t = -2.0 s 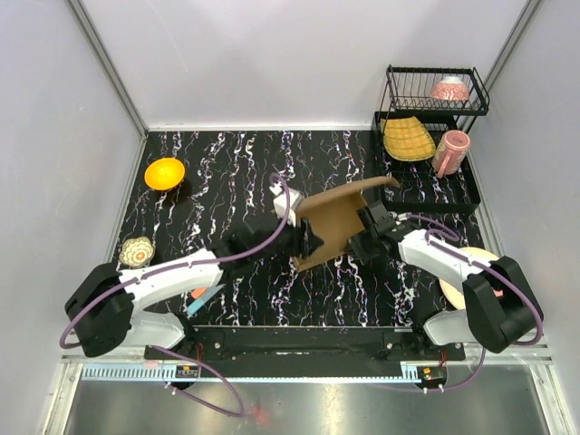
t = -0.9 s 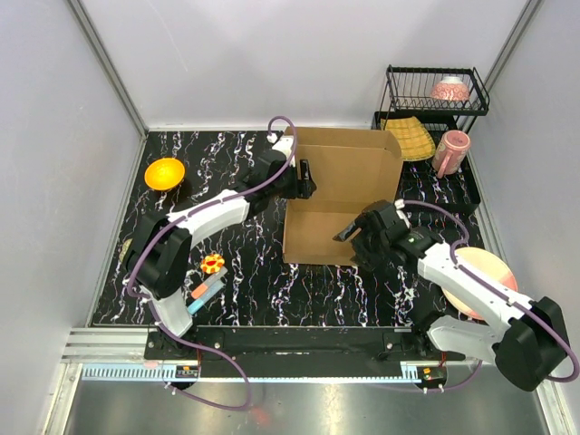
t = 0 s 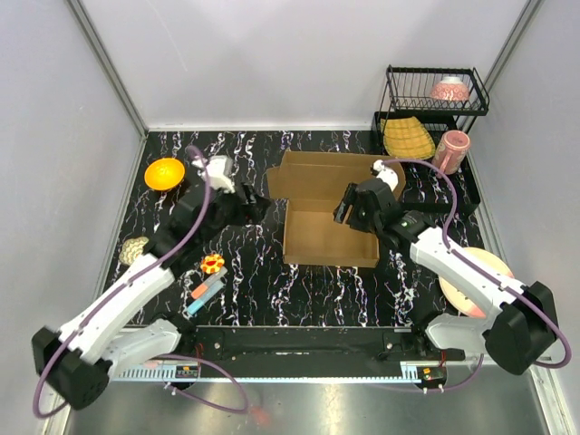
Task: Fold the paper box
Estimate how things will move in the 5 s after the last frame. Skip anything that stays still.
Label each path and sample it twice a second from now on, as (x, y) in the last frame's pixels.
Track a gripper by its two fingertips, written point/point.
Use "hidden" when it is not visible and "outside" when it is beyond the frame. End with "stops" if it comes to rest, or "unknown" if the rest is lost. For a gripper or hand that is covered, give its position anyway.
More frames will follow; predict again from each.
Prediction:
red and yellow flower toy: (212, 264) (212, 264) hidden hidden (214, 256) (231, 244) (284, 224) (319, 227) (311, 244) stops
robot's left gripper: (245, 199)/(269, 199) (196, 234)/(224, 226) (208, 276)/(225, 259) (213, 271)/(223, 255) (214, 269)/(216, 264) (214, 251)/(214, 251) (288, 241)/(288, 241) (328, 223)/(329, 223) (307, 235)/(320, 231) (252, 222)/(280, 220) (239, 186)/(271, 193)
robot's right gripper: (335, 211)/(357, 218) (332, 193)/(354, 198) (331, 191)/(354, 196) (331, 191)/(354, 196) (331, 192)/(354, 197) (331, 192)/(354, 197) (335, 188)/(358, 192) (336, 188)/(359, 193) (337, 190)/(361, 194) (344, 188)/(369, 192) (343, 183)/(368, 187)

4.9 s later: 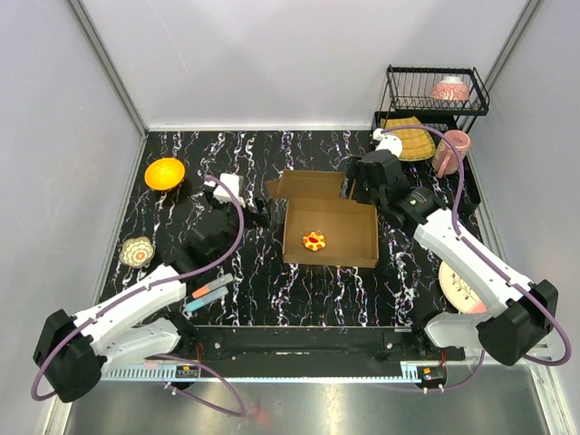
robot's left gripper: (238, 192)/(270, 197) (252, 180)/(278, 196) (271, 182)/(283, 193) (273, 174)/(286, 186) (271, 165)/(288, 180) (287, 174)/(287, 174) (279, 181)/(279, 181) (276, 189)/(276, 189) (272, 189)/(272, 189) stops
robot's right gripper: (343, 184)/(368, 187) (343, 183)/(368, 187) (342, 182)/(366, 186) (340, 184)/(365, 187) (339, 183)/(363, 186) (338, 184)/(362, 187) (355, 179)/(385, 181) (375, 202)/(409, 202) (383, 201)/(414, 200) (376, 187)/(401, 184) (384, 184)/(388, 184)

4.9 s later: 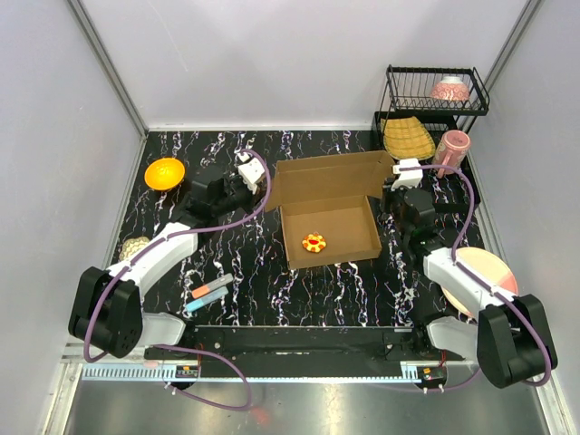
brown cardboard box: (329, 208) (323, 201) (319, 198) (318, 198) (320, 199) (322, 202) (322, 205) (322, 209) (322, 212) stops
red and yellow flower toy: (314, 243) (305, 238) (298, 231) (298, 226) (301, 229) (303, 233) (303, 234) (303, 236) (303, 238) (305, 240) (305, 235)
robot's left gripper: (269, 188)/(269, 188) (264, 182)/(264, 182) (260, 174)/(260, 174) (263, 173)/(263, 173) (264, 175)/(264, 175) (269, 179)/(269, 179) (273, 183)/(273, 183) (276, 187)/(276, 187) (278, 192)/(278, 192) (279, 193)/(279, 193) (280, 198)/(280, 198)
robot's right gripper: (384, 185)/(391, 184) (381, 186)/(382, 186) (377, 184)/(391, 183) (369, 177)/(380, 174) (370, 172)/(372, 171) (373, 175)/(373, 175) (373, 180)/(373, 180) (371, 181)/(371, 181) (371, 193)/(371, 193) (372, 197)/(372, 197) (372, 199)/(372, 199)

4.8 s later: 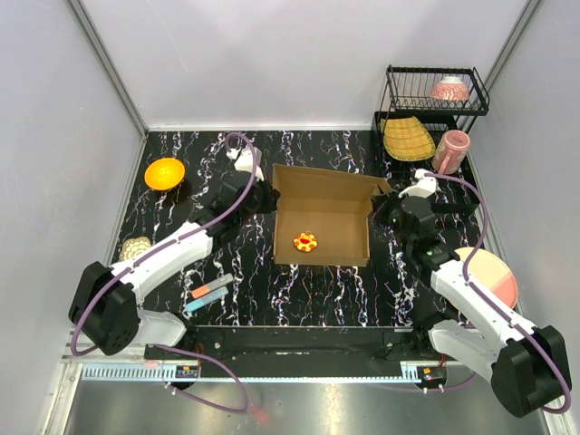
brown cardboard box: (324, 215) (322, 218) (319, 222) (316, 226) (317, 230) (319, 233) (320, 234) (320, 233) (319, 232) (314, 227) (310, 223)
red and yellow flower toy: (305, 241) (305, 223) (305, 212) hidden hidden hidden hidden hidden hidden hidden hidden
robot's left gripper: (279, 193)/(279, 193) (282, 218)/(282, 218) (271, 231)/(272, 231) (262, 242)/(268, 242) (233, 259)/(249, 259) (239, 232)/(256, 229) (272, 265)/(282, 264) (262, 231)/(280, 229) (253, 218)/(277, 213) (270, 218)/(288, 214) (257, 232)/(272, 225)
robot's right gripper: (372, 198)/(372, 198) (370, 210)/(371, 210) (366, 231)/(382, 235) (378, 208)/(392, 211) (346, 219)/(358, 222) (346, 233)/(355, 235) (348, 243)/(357, 245) (357, 215)/(373, 219) (352, 227)/(373, 235) (341, 222)/(358, 228) (335, 217)/(352, 221)

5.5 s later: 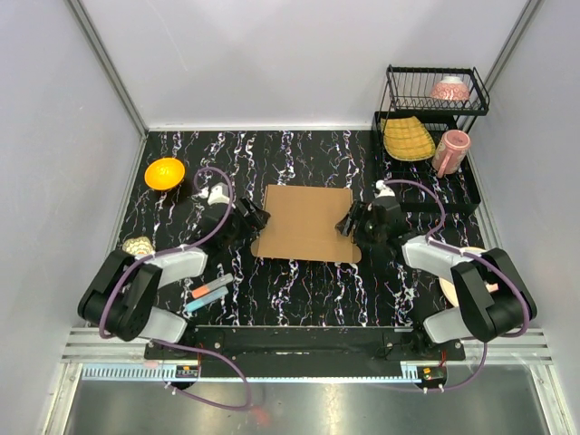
brown cardboard box: (307, 224) (306, 224) (305, 225) (305, 225) (305, 225) (306, 224) (306, 223) (307, 221) (308, 217) (308, 211) (308, 212)
robot's left gripper: (248, 224)/(268, 215) (262, 224)/(269, 221) (236, 218)/(255, 207) (238, 226)/(239, 226) (250, 225)/(250, 225) (259, 225)/(260, 224) (258, 223)/(258, 222) (255, 218)/(255, 218) (255, 212)/(255, 212) (255, 202)/(257, 202) (256, 205)/(257, 205)
robot's right gripper: (336, 226)/(354, 231) (335, 226)/(350, 230) (346, 222)/(365, 228) (357, 234)/(357, 234) (354, 236)/(354, 236) (353, 237)/(353, 237) (357, 230)/(357, 230) (359, 219)/(359, 219) (359, 216)/(359, 216) (359, 215)/(359, 215) (360, 210)/(360, 210)

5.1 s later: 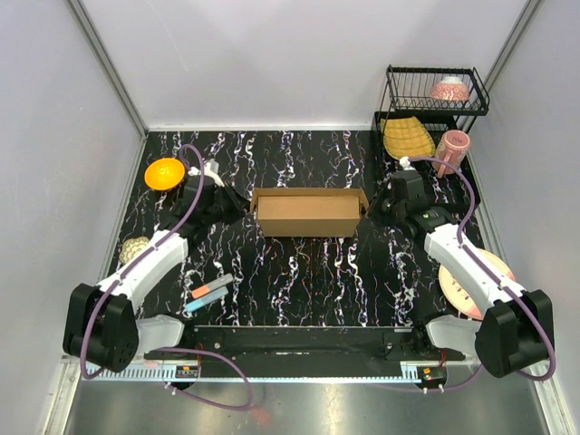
robot's left gripper: (255, 207)/(256, 206) (253, 213)/(255, 212) (244, 212)/(252, 207) (212, 210)/(227, 201) (190, 190)/(211, 178) (197, 194)/(217, 183) (204, 195)/(223, 186) (212, 200)/(231, 196) (233, 198)/(246, 198) (239, 193)/(250, 194) (249, 192)/(255, 193)
robot's right gripper: (359, 211)/(359, 211) (359, 215)/(359, 215) (363, 215)/(366, 217) (386, 211)/(394, 214) (370, 188)/(388, 190) (361, 194)/(376, 194) (360, 195)/(370, 195) (360, 195)/(364, 195) (358, 195)/(361, 195) stops

